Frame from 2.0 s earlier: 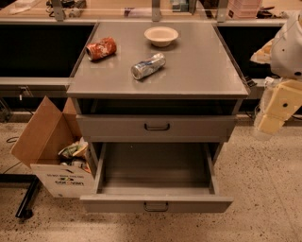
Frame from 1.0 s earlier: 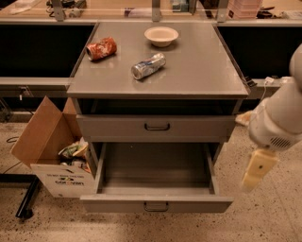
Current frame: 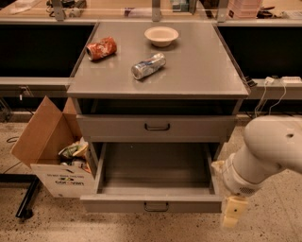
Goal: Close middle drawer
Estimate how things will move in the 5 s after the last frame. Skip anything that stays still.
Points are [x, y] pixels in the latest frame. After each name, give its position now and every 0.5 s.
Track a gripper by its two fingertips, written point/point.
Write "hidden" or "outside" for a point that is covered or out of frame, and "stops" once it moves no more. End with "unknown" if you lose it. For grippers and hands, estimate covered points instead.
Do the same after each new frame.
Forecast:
robot gripper: [212, 164]/[227, 229] [205, 181]/[222, 235] [198, 198]/[217, 240] [196, 214]/[209, 240] [199, 231]/[201, 238] [198, 231]/[200, 237] [197, 231]/[199, 236] [194, 223]/[196, 228] [190, 216]/[192, 220] [190, 216]/[192, 221] [189, 210]/[196, 228]

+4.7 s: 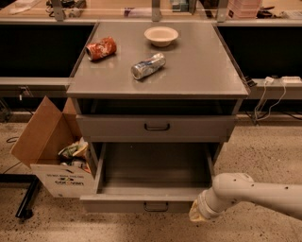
grey drawer with black handle: [156, 176] [156, 173] [156, 170] [156, 170] [156, 170] [156, 169] [156, 167] [156, 166] [156, 166] [155, 163] [155, 160]
robot gripper: [190, 216]/[193, 221] [189, 207]/[197, 231] [188, 198]/[201, 240] [188, 197]/[200, 240] [188, 199]/[193, 223] [188, 200]/[189, 207] [187, 198]/[189, 203] [187, 197]/[188, 201] [187, 197]/[188, 202] [186, 189]/[192, 213] [185, 181]/[195, 224]

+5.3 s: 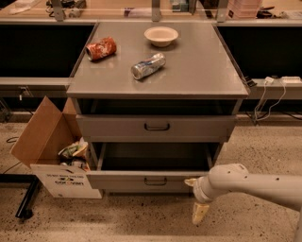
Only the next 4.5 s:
grey drawer with black handle: [155, 160] [155, 160] [155, 159] [155, 157] [155, 156] [155, 154] [155, 153] [155, 152] [155, 149] [155, 149]
robot gripper: [184, 181]/[195, 223] [186, 181]/[190, 205] [187, 181]/[189, 193] [189, 181]/[190, 185] [189, 178]/[190, 182] [189, 176]/[191, 180] [189, 174]/[190, 179] [189, 171]/[191, 184] [189, 165]/[194, 198] [188, 165]/[194, 198]

